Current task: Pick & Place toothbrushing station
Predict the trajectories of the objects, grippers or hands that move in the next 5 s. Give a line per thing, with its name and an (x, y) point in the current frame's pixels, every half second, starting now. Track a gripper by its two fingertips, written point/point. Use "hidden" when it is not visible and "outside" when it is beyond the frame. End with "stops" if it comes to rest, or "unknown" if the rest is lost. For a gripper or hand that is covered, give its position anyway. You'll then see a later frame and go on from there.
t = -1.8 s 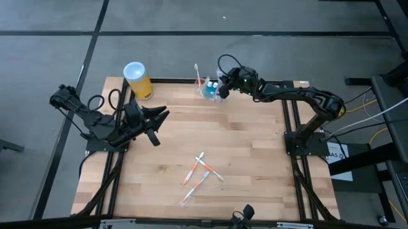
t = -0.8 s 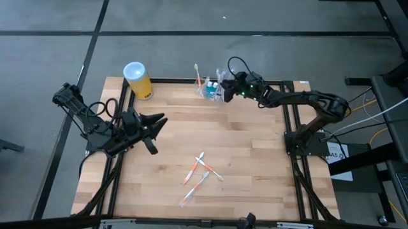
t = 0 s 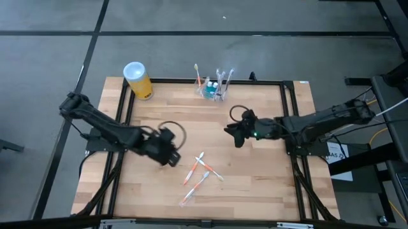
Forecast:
orange and white toothbrush: (193, 169) (193, 169) (193, 169) (194, 158) hidden (194, 86) (199, 76) (200, 76) (201, 81) stops
robot's left gripper: (174, 145)/(177, 148) (192, 159)/(195, 161) (195, 161)/(199, 164) (197, 161)/(198, 161) (199, 120)/(199, 120) (199, 87)/(199, 87) (201, 70)/(201, 70) (204, 67)/(205, 68) (202, 80)/(202, 80) (195, 77)/(197, 79) (192, 88)/(195, 91)
robot's right gripper: (224, 129)/(227, 126) (228, 147)/(230, 143) (232, 155)/(233, 150) (237, 158)/(238, 153) (238, 158)/(239, 152) (240, 157)/(241, 152) (245, 151)/(246, 146) (247, 140)/(249, 136) (248, 139)/(250, 135) (247, 142)/(248, 137) (245, 147)/(246, 142)

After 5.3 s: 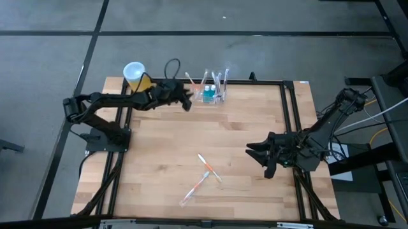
orange and white toothbrush: (210, 168) (210, 168) (210, 168) (210, 168) (210, 168) (210, 164) (208, 155) (190, 160) stops
robot's left gripper: (191, 89)/(194, 92) (196, 139)/(197, 143) (200, 161)/(201, 166) (204, 157)/(203, 162) (202, 158)/(201, 163) (196, 156)/(195, 160) (193, 157)/(193, 158) (178, 165)/(180, 168) (192, 160)/(194, 165) (197, 152)/(199, 157) (198, 153)/(199, 156)
robot's right gripper: (246, 150)/(247, 145) (247, 155)/(248, 149) (247, 174)/(248, 168) (250, 177)/(250, 172) (251, 176)/(252, 171) (251, 174)/(252, 170) stops

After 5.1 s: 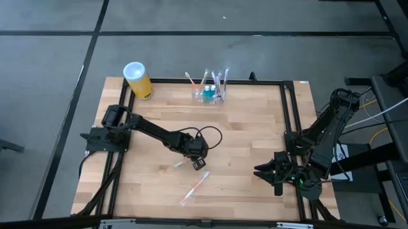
orange and white toothbrush: (189, 158) hidden hidden hidden (198, 83) (198, 88) stops
wrapped orange and white toothbrush: (195, 188) (195, 188) (195, 188) (195, 188) (195, 188) (195, 188) (195, 188) (195, 188) (195, 188) (196, 187) (198, 178)
robot's left gripper: (198, 153)/(199, 154) (212, 133)/(212, 133) (214, 99)/(214, 99) (208, 84)/(208, 84) (203, 71)/(203, 71) (199, 85)/(199, 85) (194, 86)/(196, 88) (191, 144)/(193, 147) (195, 177)/(198, 181) (202, 180)/(205, 185) (201, 175)/(201, 175)
robot's right gripper: (254, 172)/(254, 168) (254, 172)/(254, 167) (254, 169)/(254, 165) (254, 168)/(255, 164) stops

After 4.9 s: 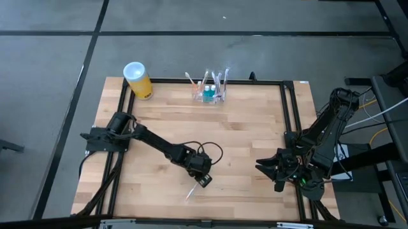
wrapped orange and white toothbrush: (197, 184) (204, 155) hidden (197, 69) (202, 83) hidden hidden hidden (206, 84) (214, 94) (214, 94)
robot's left gripper: (200, 176)/(202, 178) (208, 150)/(208, 150) (204, 94)/(204, 94) (199, 61)/(199, 61) (206, 75)/(206, 75) (205, 80)/(205, 80) (203, 86)/(203, 86) (204, 85)/(207, 86) (196, 64)/(200, 68) (179, 61)/(183, 65) (205, 95)/(207, 100)
robot's right gripper: (256, 166)/(256, 161) (256, 166)/(256, 161) (256, 164)/(257, 160) (256, 163)/(257, 158) (256, 162)/(257, 158) (256, 162)/(257, 158) (256, 162)/(257, 158) (261, 163)/(261, 158) (273, 149)/(273, 144) (279, 134)/(278, 129) (280, 132)/(279, 127)

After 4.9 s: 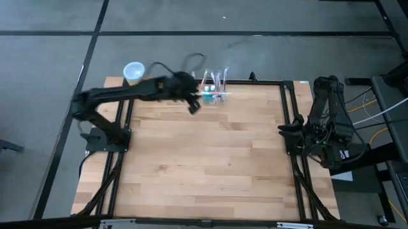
wrapped orange and white toothbrush: (214, 94) hidden hidden hidden hidden hidden (200, 83) (197, 92) (199, 94) stops
robot's left gripper: (196, 91)/(199, 95) (224, 92)/(224, 97) (224, 93)/(225, 98) (226, 94)/(226, 99) (224, 91)/(224, 91) (220, 70)/(220, 70) (203, 73)/(203, 73) (195, 86)/(195, 86) (191, 78)/(193, 82) (181, 85)/(185, 90) (161, 86)/(164, 90)

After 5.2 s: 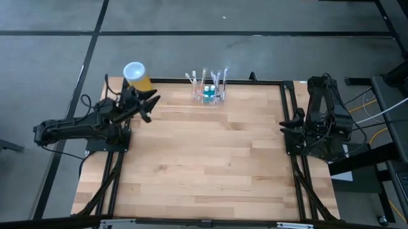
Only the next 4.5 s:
robot's left gripper: (158, 91)/(161, 96) (158, 103)/(160, 108) (161, 112)/(163, 118) stops
robot's right gripper: (281, 129)/(280, 124) (276, 133)/(275, 128) (276, 130)/(276, 125) (272, 136)/(272, 131) (269, 136)/(269, 132) (261, 146)/(259, 140) (256, 143)/(254, 137) (256, 135)/(255, 128) stops

